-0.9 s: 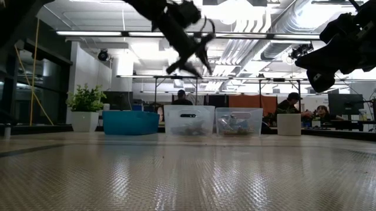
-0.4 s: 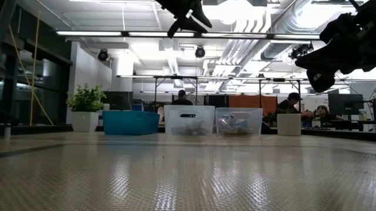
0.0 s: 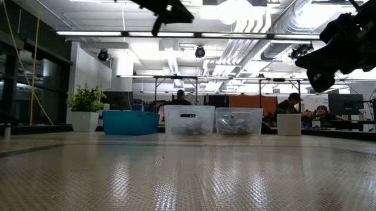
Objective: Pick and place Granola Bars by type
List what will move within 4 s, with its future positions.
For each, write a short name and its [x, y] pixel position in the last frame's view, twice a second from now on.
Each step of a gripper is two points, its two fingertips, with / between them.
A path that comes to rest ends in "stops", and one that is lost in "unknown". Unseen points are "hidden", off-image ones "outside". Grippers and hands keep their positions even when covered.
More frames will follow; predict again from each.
robot's left gripper: [188, 22]/[190, 20] [156, 24]/[156, 24] [133, 38]/[133, 38] [115, 41]/[115, 41] [106, 35]/[106, 35] [100, 21]/[100, 21] [96, 26]/[96, 26] [95, 56]/[95, 56] [92, 75]/[92, 75]

